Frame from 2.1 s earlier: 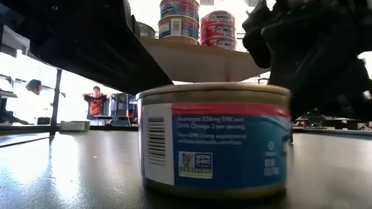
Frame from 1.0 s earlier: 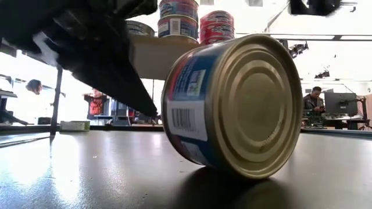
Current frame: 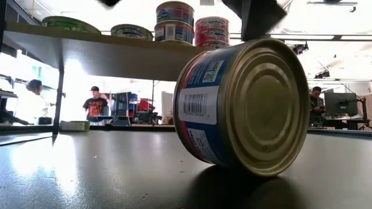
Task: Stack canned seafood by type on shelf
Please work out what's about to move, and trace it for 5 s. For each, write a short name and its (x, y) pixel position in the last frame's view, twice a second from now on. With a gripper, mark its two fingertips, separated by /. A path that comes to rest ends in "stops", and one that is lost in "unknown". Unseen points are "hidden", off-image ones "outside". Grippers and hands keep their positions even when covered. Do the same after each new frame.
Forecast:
blue tuna can: (242, 107) (235, 107) (223, 106) hidden hidden (173, 0) stops
right gripper: (246, 44)/(337, 0) (229, 58)/(293, 46) (209, 75)/(269, 83) outside outside outside outside outside outside (162, 3)/(190, 2) (156, 6)/(189, 1)

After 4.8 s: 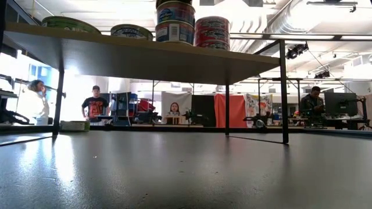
left gripper: outside outside outside outside outside outside outside outside (83, 34)/(87, 34) (86, 36)/(90, 36) (91, 41)/(95, 41)

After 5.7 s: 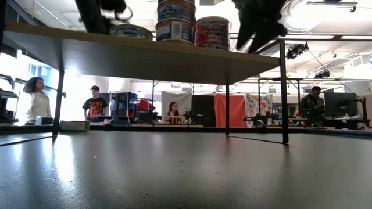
green tuna can: (75, 126) (75, 126) (75, 126) (75, 126) (79, 126) (98, 126) (119, 127) (139, 127) (152, 127) (159, 127) (167, 127)
left gripper: (98, 48)/(102, 48) (93, 84)/(96, 84) (88, 121)/(90, 121) (90, 115)/(92, 115) (84, 121)/(86, 121) (102, 121)/(105, 121) (123, 120)/(126, 120) (144, 120)/(147, 120) (153, 116)/(155, 116) (153, 109)/(156, 109) (153, 103)/(156, 102)
right gripper: (238, 49)/(249, 54) (240, 53)/(251, 57) (242, 57)/(253, 59) (246, 58)/(256, 60) (249, 52)/(258, 57) (256, 33)/(263, 45) (256, 28)/(264, 41) (256, 22)/(264, 37) (255, 21)/(264, 36) stops

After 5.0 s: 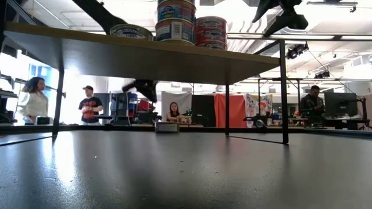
green tuna can: (167, 127) (167, 127) (187, 128) (190, 128) (190, 128) (190, 128) (190, 128) (186, 128) (184, 128) (183, 128) (198, 128)
left gripper: (153, 103)/(156, 102) (162, 121)/(164, 121) (181, 122)/(184, 122) (183, 111)/(185, 111) (158, 38)/(162, 36) (160, 10)/(163, 9) (153, 6)/(155, 5) (150, 18)/(152, 17) (148, 24)/(150, 23) (146, 28)/(149, 27) (146, 29)/(149, 28)
right gripper: (253, 22)/(265, 37) (251, 22)/(262, 36) (251, 22)/(262, 36) (251, 24)/(262, 37) (247, 69)/(253, 80) (217, 106)/(227, 110) (200, 115)/(207, 119) (188, 122)/(194, 124) (186, 123)/(190, 125) (185, 123)/(189, 124) (202, 122)/(205, 124)

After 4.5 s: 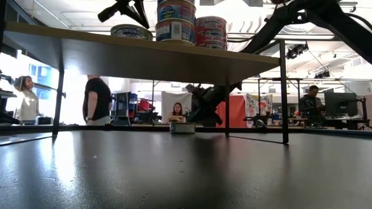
green tuna can: (183, 128) (198, 128) (242, 130) (286, 131) (324, 132) (354, 134) (371, 136) (371, 138) (370, 140) (361, 143) (353, 145)
right gripper: (185, 123)/(189, 124) (202, 122)/(205, 124) (245, 123)/(249, 124) (288, 124)/(292, 125) (313, 124)/(319, 125) outside outside outside outside outside outside

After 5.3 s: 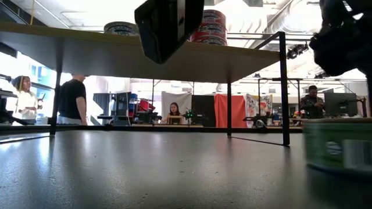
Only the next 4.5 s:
green tuna can: (348, 147) (335, 151) (325, 154) (319, 155) (311, 156) (307, 133) (318, 103) (332, 102) stops
left gripper: (162, 62)/(158, 62) (237, 70)/(231, 73) (301, 83)/(291, 89) (304, 114)/(291, 118) (290, 115)/(276, 118) (282, 130)/(269, 133) (256, 145)/(247, 149) (229, 135)/(221, 139) outside outside
right gripper: outside outside outside outside outside (353, 107)/(363, 108) outside outside outside (255, 55)/(371, 23)

